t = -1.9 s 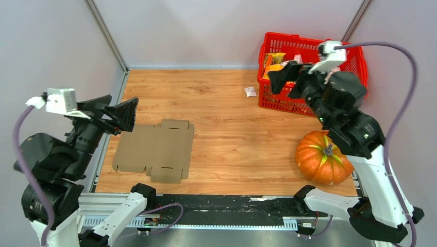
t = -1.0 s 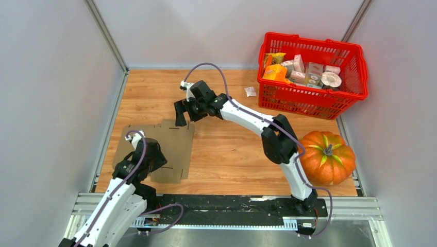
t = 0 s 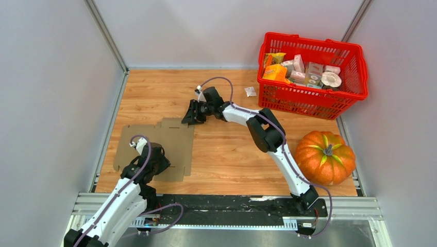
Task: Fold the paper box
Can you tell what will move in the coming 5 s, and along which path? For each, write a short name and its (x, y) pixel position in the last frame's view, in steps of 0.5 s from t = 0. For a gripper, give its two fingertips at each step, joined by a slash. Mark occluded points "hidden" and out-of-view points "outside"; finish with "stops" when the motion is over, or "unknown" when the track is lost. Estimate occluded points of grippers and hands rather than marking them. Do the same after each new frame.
brown cardboard box blank: (157, 149) (158, 149) (167, 141) (177, 137) (181, 138) (185, 138) (186, 136) (191, 132) (197, 126) (201, 122) (201, 120)
robot's left gripper: (163, 165)/(167, 161) (165, 161)/(174, 157) (182, 138)/(193, 142) (196, 133)/(207, 142) (200, 135)/(208, 145) (199, 136)/(199, 136) (198, 134)/(200, 136) (177, 136)/(188, 141) (182, 146)/(191, 151) (192, 146)/(200, 152) (197, 143)/(205, 147)
robot's right gripper: (183, 122)/(187, 123) (185, 122)/(185, 122) (198, 112)/(198, 112) (211, 117)/(211, 117) (213, 118)/(213, 118) (217, 118)/(217, 118) (219, 116)/(219, 116) (222, 108)/(223, 108) (229, 101)/(229, 101) (233, 99)/(233, 99) (234, 96)/(234, 97)

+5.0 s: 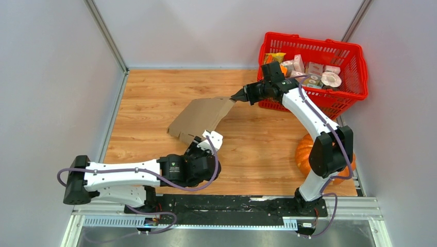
brown cardboard box blank: (201, 119) (202, 118) (204, 116) (209, 122) (213, 125) (216, 130) (218, 140) (221, 149) (223, 156) (221, 157) (215, 156)
robot's left gripper: (197, 143)/(205, 147) (193, 138)/(193, 138) (187, 138)/(187, 138) (188, 141)/(188, 141) (186, 143)/(186, 143) (182, 139)/(185, 141) (150, 121)/(159, 125) (158, 123)/(169, 128) (192, 123)/(202, 128) (199, 121)/(202, 123) (200, 122)/(200, 122)
robot's right gripper: (234, 96)/(234, 97) (235, 96)/(236, 97) (234, 89)/(248, 101) (222, 145)/(230, 121) (205, 134)/(207, 116) (204, 126)/(204, 125) (209, 116)/(209, 115) (222, 115)/(222, 114) (221, 126)/(221, 126) (220, 126)/(220, 125) (218, 127)/(220, 121)

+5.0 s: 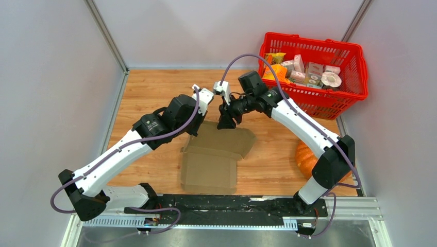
brown cardboard box blank: (215, 156) (212, 156) (204, 155) (202, 153) (202, 153) (201, 153) (202, 151) (204, 150) (205, 149) (204, 145) (206, 142)
robot's left gripper: (200, 122)/(200, 122) (201, 123)/(201, 123) (199, 122)/(204, 125) (195, 118)/(200, 120) (193, 109)/(193, 109) (202, 116)/(202, 116) (199, 108)/(200, 110) (205, 107)/(206, 109) (208, 108)/(208, 108) (187, 99)/(190, 102) (180, 120)/(182, 122)
robot's right gripper: (218, 127)/(220, 121) (217, 125)/(218, 120) (216, 123)/(216, 122) (215, 124)/(215, 124) (215, 127)/(215, 127) (215, 129)/(215, 129) (220, 120)/(220, 120) (220, 119)/(220, 118) (220, 119)/(220, 119) (220, 117)/(220, 117) (224, 112)/(224, 112)

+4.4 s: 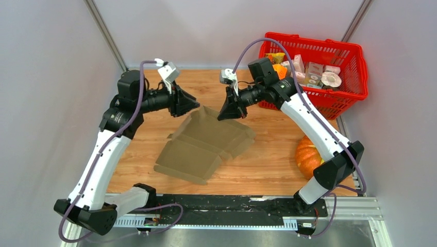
brown cardboard box blank: (204, 145) (205, 142) (207, 139) (208, 137) (207, 136) (207, 141) (207, 137) (210, 136) (216, 139) (224, 139) (231, 139)
robot's left gripper: (196, 100)/(199, 104) (180, 119)/(182, 120) (174, 118)/(178, 120) (171, 113)/(172, 113) (177, 121)/(177, 121) (183, 125)/(184, 126) (178, 121)/(180, 122) (181, 123)/(182, 125) (184, 129)/(186, 131) (194, 134)/(195, 136) (200, 135)/(201, 138)
robot's right gripper: (219, 118)/(219, 117) (224, 113)/(224, 113) (227, 110)/(227, 110) (228, 110)/(228, 109) (229, 107)/(229, 107) (228, 106)/(228, 106) (229, 105)/(229, 105) (229, 105)/(229, 105) (228, 103)/(228, 103) stops

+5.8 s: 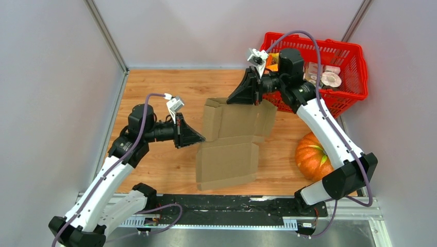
brown cardboard box blank: (234, 142) (229, 131) (228, 135) (227, 143) (226, 150) (226, 152) (225, 152) (225, 153) (223, 152) (221, 151) (220, 152)
robot's left gripper: (204, 138)/(204, 138) (175, 133)/(179, 136) (182, 125)/(187, 127) (190, 117)/(196, 118) (190, 130)/(198, 132) (188, 129)/(189, 129) (189, 130)/(189, 130) (186, 123)/(191, 125) (193, 122)/(196, 123) (195, 125)/(195, 125) (195, 126)/(195, 126)
robot's right gripper: (227, 101)/(226, 101) (226, 102)/(226, 102) (224, 98)/(224, 98) (218, 116)/(218, 116) (215, 116)/(215, 116) (216, 119)/(216, 119) (215, 122)/(215, 121) (214, 122)/(214, 122) (213, 121)/(213, 121) (212, 121)/(212, 119) (216, 109)/(234, 104)

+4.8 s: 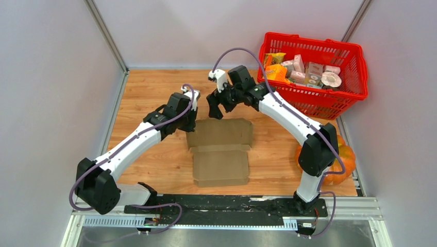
brown cardboard box blank: (220, 151) (220, 152) (219, 152) (219, 152) (221, 152) (222, 146) (221, 136) (223, 135) (224, 135) (227, 135) (228, 134)
robot's left gripper: (195, 125)/(195, 125) (195, 126)/(195, 126) (193, 127)/(193, 127) (192, 126)/(192, 126) (187, 126)/(192, 128) (173, 132)/(180, 132) (175, 137)/(181, 136) (179, 136)/(185, 136) (192, 126)/(198, 127) (199, 123)/(202, 124) (198, 122)/(200, 122)
robot's right gripper: (211, 115)/(222, 103) (219, 113)/(232, 124) (215, 116)/(219, 125) (215, 117)/(216, 121) (215, 122)/(215, 122) (212, 111)/(212, 112) (214, 111)/(214, 111) (213, 109)/(213, 109) (213, 108)/(213, 108) (215, 108)/(215, 109) (217, 109)/(217, 110)

